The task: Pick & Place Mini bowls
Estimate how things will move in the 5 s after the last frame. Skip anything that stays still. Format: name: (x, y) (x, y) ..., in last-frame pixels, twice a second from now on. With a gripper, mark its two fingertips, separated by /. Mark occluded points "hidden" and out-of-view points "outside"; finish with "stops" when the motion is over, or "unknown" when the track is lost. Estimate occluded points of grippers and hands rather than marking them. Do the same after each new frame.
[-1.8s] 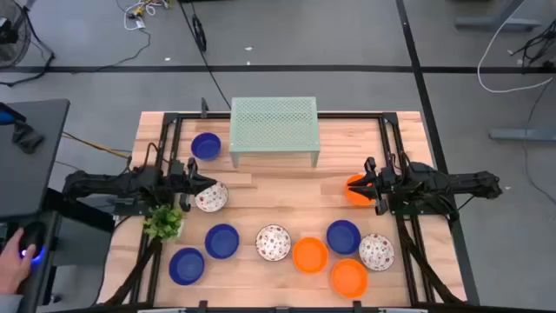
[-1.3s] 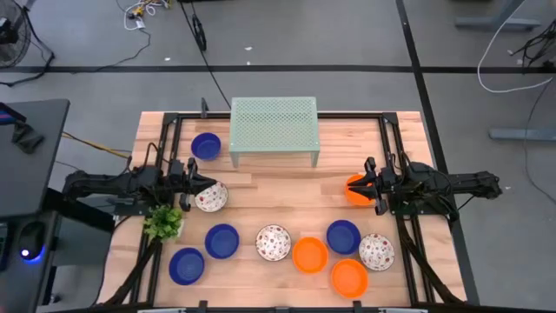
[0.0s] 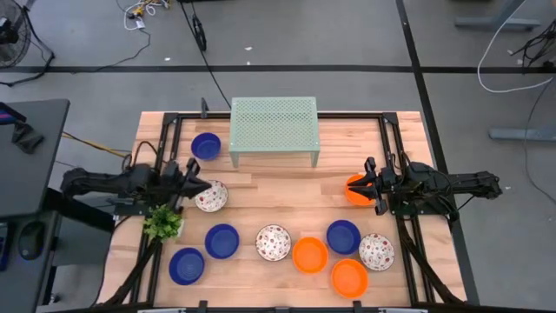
white floral bowl: (273, 243) (273, 243) (273, 243) (273, 243) (273, 241) (273, 239) (271, 229) (257, 176) (249, 120) (246, 109) hidden
robot's left gripper: (211, 187)/(211, 187) (227, 219)/(227, 220) (258, 251)/(255, 258) (270, 257)/(265, 267) (268, 254)/(266, 259) (268, 251)/(264, 259) (265, 253)/(265, 254) (258, 187)/(258, 187) (257, 124)/(257, 125) (253, 119)/(254, 120) (251, 115)/(251, 117)

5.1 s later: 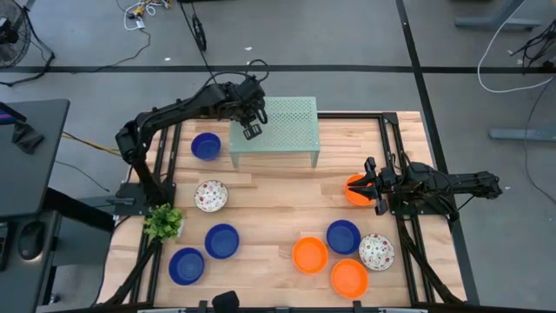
robot's left gripper: (251, 115)/(252, 117) (251, 114)/(252, 116) (247, 108)/(252, 119) (241, 130)/(246, 142) (248, 184)/(249, 195) (240, 181)/(243, 191) (240, 168)/(244, 178) stops
robot's right gripper: (349, 188)/(348, 185) (349, 189)/(348, 185) (349, 189)/(348, 185) (349, 188)/(348, 185) (349, 189)/(348, 185) (352, 185)/(351, 181) (352, 175)/(351, 173) (315, 194)/(315, 194) (333, 234)/(332, 224) (337, 230)/(335, 221) (336, 228)/(336, 224)

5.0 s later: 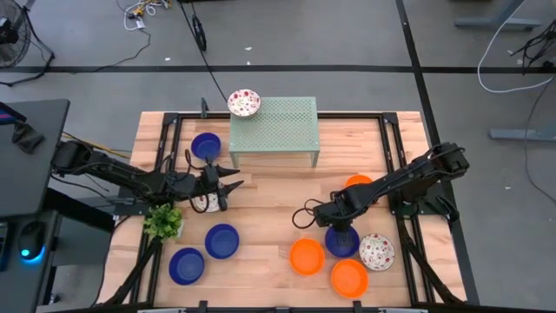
blue bowl: (342, 240) (335, 238) (309, 209) (295, 118) (296, 107) stops
orange bowl: (307, 256) (298, 259) stops
robot's right gripper: (336, 228)/(336, 224) (336, 228)/(336, 228) (314, 192)/(314, 192) (309, 114)/(309, 114) (310, 103)/(310, 103) (312, 101)/(312, 101) (311, 104)/(312, 104) (303, 98)/(311, 99) (310, 100)/(317, 98) (336, 160)/(340, 152) (347, 207)/(350, 201)

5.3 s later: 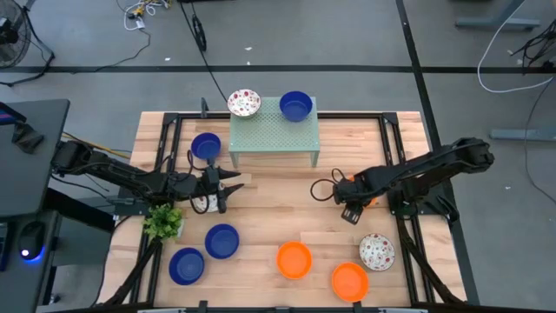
orange bowl: (361, 190) (361, 190) (312, 180) (273, 168) (271, 149) (270, 130) stops
robot's left gripper: (241, 174)/(244, 184) (241, 174)/(244, 184) (241, 174)/(244, 184) (241, 174)/(244, 184) (241, 174)/(244, 184) (242, 173)/(244, 183) (242, 173)/(245, 183) (242, 174)/(245, 184) (246, 189)/(247, 200) (213, 210)/(214, 220) (208, 206)/(210, 216)
robot's right gripper: (352, 208)/(355, 201) (347, 207)/(347, 206) (310, 209)/(310, 209) (269, 174)/(269, 173) (271, 145)/(271, 145) (272, 147)/(272, 145) (265, 145)/(266, 141) (267, 165)/(267, 155) (281, 216)/(281, 211) (289, 210)/(290, 207) (290, 210)/(290, 208)

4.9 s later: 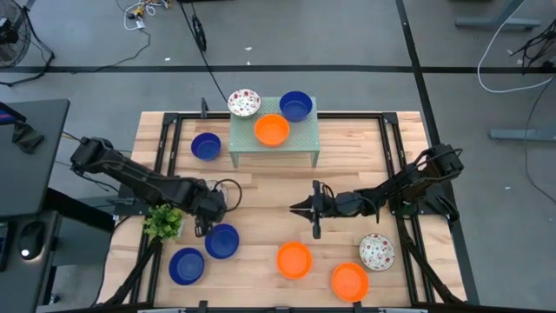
white floral bowl: (211, 196) (212, 195) (214, 195) (225, 199) (232, 198) (234, 197) (234, 197) (235, 197) (235, 197) (234, 193) (237, 140)
robot's left gripper: (208, 207)/(210, 217) (213, 208)/(214, 213) (217, 211)/(217, 211) (226, 210)/(226, 211) (230, 206)/(230, 206) (237, 210)/(237, 211) (236, 210)/(237, 213) (236, 211)/(237, 214) (235, 211)/(236, 215) (236, 213)/(236, 213) (240, 166)/(240, 166)

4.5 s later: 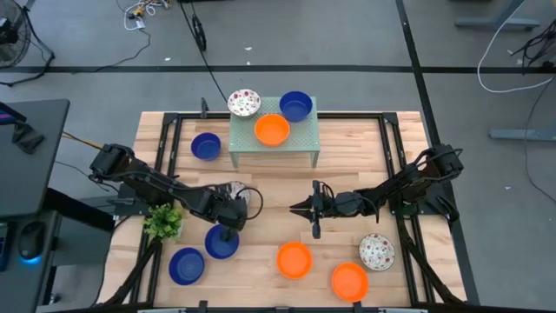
white floral bowl: (234, 197) (237, 143) (241, 90) hidden hidden hidden hidden hidden hidden hidden (244, 103)
robot's left gripper: (236, 213)/(236, 214) (239, 172)/(239, 173) (245, 106)/(246, 106) (248, 110)/(248, 111) (247, 113)/(247, 115) (248, 114)/(248, 116) (247, 112)/(249, 118) (246, 110)/(247, 116) (248, 115)/(248, 116) (242, 109)/(244, 116) (232, 154)/(233, 159)

